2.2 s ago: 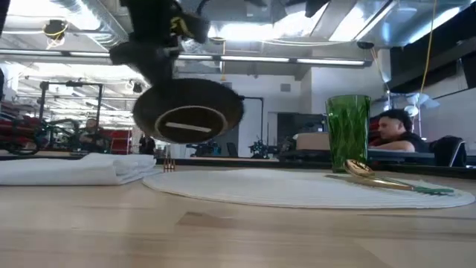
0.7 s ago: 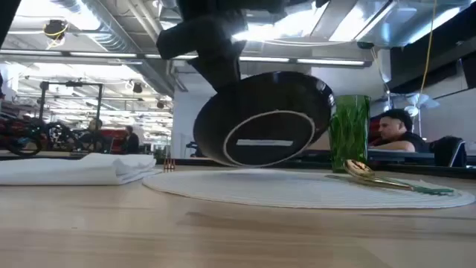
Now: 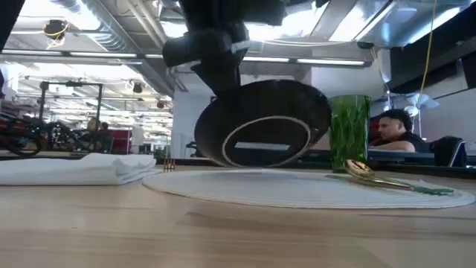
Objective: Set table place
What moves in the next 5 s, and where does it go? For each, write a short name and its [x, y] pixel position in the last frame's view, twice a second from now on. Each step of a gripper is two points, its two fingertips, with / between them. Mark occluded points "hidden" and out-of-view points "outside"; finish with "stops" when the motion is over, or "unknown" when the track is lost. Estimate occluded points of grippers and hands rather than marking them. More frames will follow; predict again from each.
black plate: [263, 124] [264, 148] [265, 167] stops
left gripper: [231, 103]/[234, 98] [232, 108]/[238, 100] [235, 112]/[243, 102] [248, 111]/[255, 104] [261, 110]/[266, 106] [277, 107]/[280, 105] [301, 105]/[305, 102] [321, 135]/[326, 130] [299, 83]/[304, 75] [251, 118]/[256, 113] [232, 148]/[236, 144]

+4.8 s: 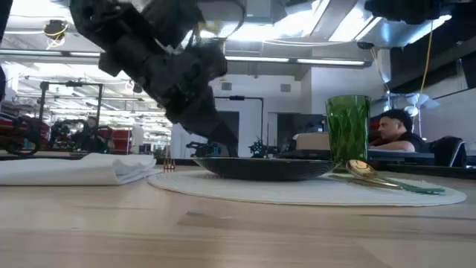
left gripper: [233, 147]/[237, 143] [231, 149]/[234, 145] [224, 153]/[228, 148] [217, 156]/[222, 152] [210, 160]/[216, 155] [197, 150]/[202, 147] [183, 141]/[187, 138] [174, 135]/[178, 134] [169, 137]/[173, 135] [157, 136]/[161, 135] [167, 151]/[172, 150]
right gripper: [365, 8]/[367, 4] [365, 8]/[367, 4] [365, 8]/[367, 4] [365, 9]/[367, 4] [365, 9]/[367, 4] [364, 10]/[366, 5] [363, 11]/[365, 6] [362, 12]/[364, 8] [360, 17]/[362, 12] [355, 31]/[356, 26] [355, 31]/[356, 27]

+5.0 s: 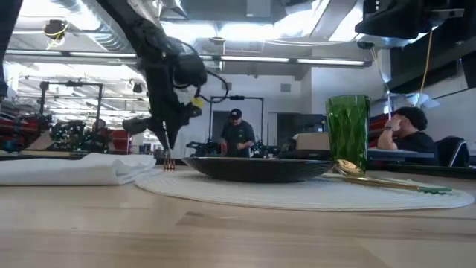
gold fork with green handle: [169, 165] [169, 165] [166, 164] [154, 151] [139, 135] [109, 119] [75, 103] [60, 103] [71, 121] [76, 135] [74, 147]
left gripper: [167, 151]/[172, 150] [163, 158]/[175, 159] [162, 165]/[170, 164] [151, 153]/[157, 152] [137, 136]/[142, 135] [116, 116]/[120, 116] [92, 96]/[97, 95] [81, 92]/[87, 92] [88, 107]/[94, 108] [92, 123]/[97, 124] [88, 138]/[94, 139]
right gripper: [355, 31]/[356, 27] [356, 31]/[357, 26] [356, 31]/[357, 26] [356, 31]/[357, 26] [356, 31]/[357, 26] [363, 47]/[363, 42] [372, 67]/[370, 62] [383, 89]/[380, 85] [390, 103]/[387, 100] stops

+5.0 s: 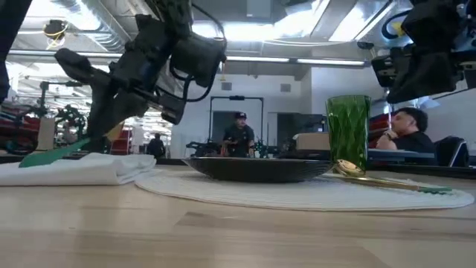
gold fork with green handle: [74, 147] [97, 155] [110, 162] [106, 163] [103, 162] [101, 163] [91, 164] [80, 165] [71, 165] stops
left gripper: [88, 138]/[94, 139] [112, 150]/[119, 150] [109, 150]/[129, 152] [113, 160]/[131, 162] [112, 154]/[129, 156] [100, 160]/[118, 166] [94, 158]/[108, 163] [87, 156]/[98, 160] [83, 155]/[90, 157] [72, 152]/[79, 154] [70, 154]/[76, 155]

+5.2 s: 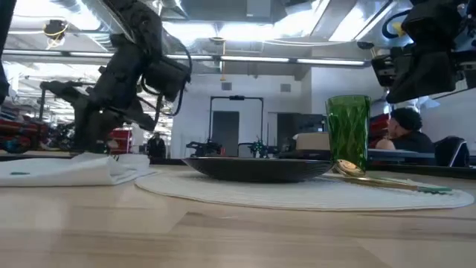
left gripper: [74, 156]/[80, 156] [72, 158]/[79, 159] [71, 161]/[78, 161] [71, 161]/[79, 162] [78, 159]/[86, 159] [105, 137]/[111, 138] [142, 76]/[147, 74] [147, 63]/[151, 60] [148, 61]/[152, 58] [155, 54]/[159, 50] [150, 42]/[154, 38]
right gripper: [390, 103]/[387, 100] [390, 104]/[387, 100] [390, 105]/[387, 101] [390, 105]/[387, 101] [390, 105]/[386, 101] [387, 105]/[384, 101] [387, 103]/[383, 99] [392, 109]/[388, 105] [388, 109]/[384, 105] [378, 83]/[374, 79] [385, 52]/[382, 47]

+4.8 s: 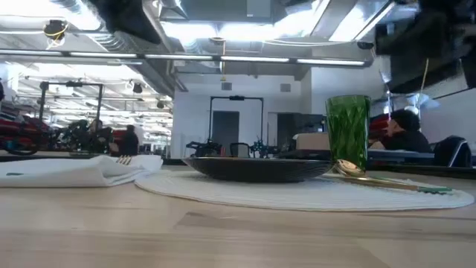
left gripper: [157, 45]/[161, 42] [139, 38]/[143, 33] [122, 43]/[126, 37] [109, 55]/[113, 49] [97, 36]/[101, 30] [97, 23]/[100, 17] [110, 36]/[113, 30] [111, 35]/[113, 29] [112, 38]/[114, 32] [112, 43]/[114, 37] [112, 50]/[114, 44]
right gripper: [379, 55]/[376, 51] [394, 47]/[391, 42] [398, 43]/[396, 38] [395, 51]/[393, 45] [404, 55]/[402, 49] [405, 54]/[404, 48] [394, 66]/[392, 61] [384, 69]/[382, 64] [381, 64]/[380, 59] [381, 61]/[380, 56] [384, 61]/[382, 56]

